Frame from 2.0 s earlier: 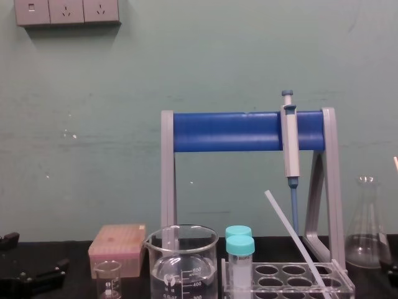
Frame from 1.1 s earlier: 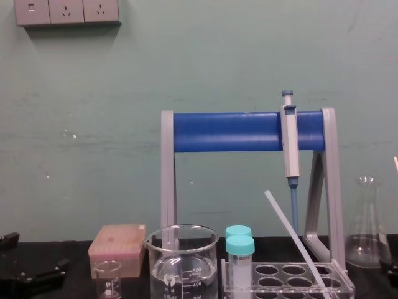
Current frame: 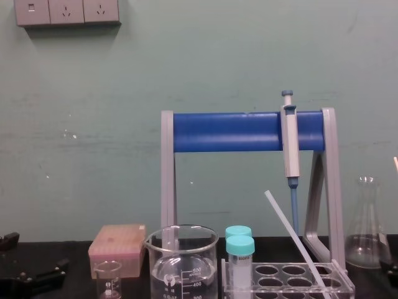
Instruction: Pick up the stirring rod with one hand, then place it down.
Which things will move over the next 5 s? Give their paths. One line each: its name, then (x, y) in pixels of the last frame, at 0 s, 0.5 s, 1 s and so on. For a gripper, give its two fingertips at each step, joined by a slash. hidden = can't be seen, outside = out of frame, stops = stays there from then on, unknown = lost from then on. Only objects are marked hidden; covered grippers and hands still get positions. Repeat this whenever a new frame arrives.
translucent white stirring rod: (304, 253) (304, 253) (304, 253) (304, 253) (304, 253) (304, 253) (304, 253) (305, 253) (306, 252) (304, 210) (308, 148)
right black gripper: (382, 265)/(397, 238) (382, 265)/(397, 238) (357, 212)/(397, 186) (302, 204)/(336, 178) (269, 216)/(298, 193) (263, 228)/(291, 208) (264, 226)/(290, 208) (271, 223)/(285, 212) (277, 219)/(284, 214) (279, 172)/(287, 167) (290, 104)/(300, 99)

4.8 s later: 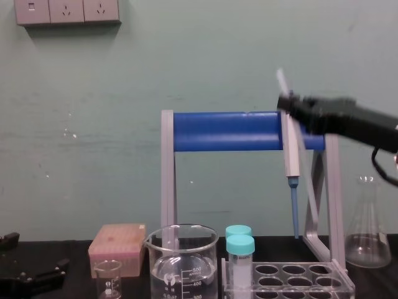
translucent white stirring rod: (300, 147) (320, 149) (329, 170) (328, 169) (328, 168) (328, 168) (328, 168) (328, 168) (328, 168) (328, 168) (326, 177)
right black gripper: (280, 103)/(289, 98) (305, 105)/(316, 99) (312, 124)/(323, 117) (312, 123)/(323, 116) (311, 122)/(322, 115) (311, 122)/(322, 115) (311, 122)/(322, 115) (311, 122)/(322, 115) (311, 122)/(322, 115) (311, 122)/(322, 115) (308, 132)/(319, 125)

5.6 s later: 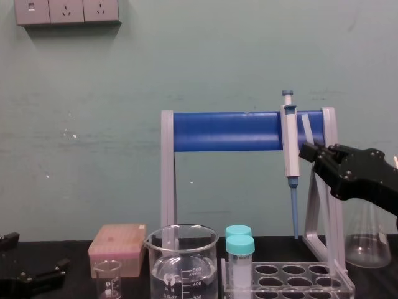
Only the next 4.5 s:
translucent white stirring rod: (322, 196) (317, 214) (315, 230) (313, 240) (307, 247) (303, 251) stops
right black gripper: (303, 151)/(314, 145) (299, 170)/(309, 165) (296, 186)/(306, 180) (293, 195)/(304, 188) (286, 196)/(303, 184) (296, 181)/(319, 167) (331, 141)/(358, 129) (365, 102)/(397, 91) (397, 186)/(397, 170) (397, 183)/(397, 167)

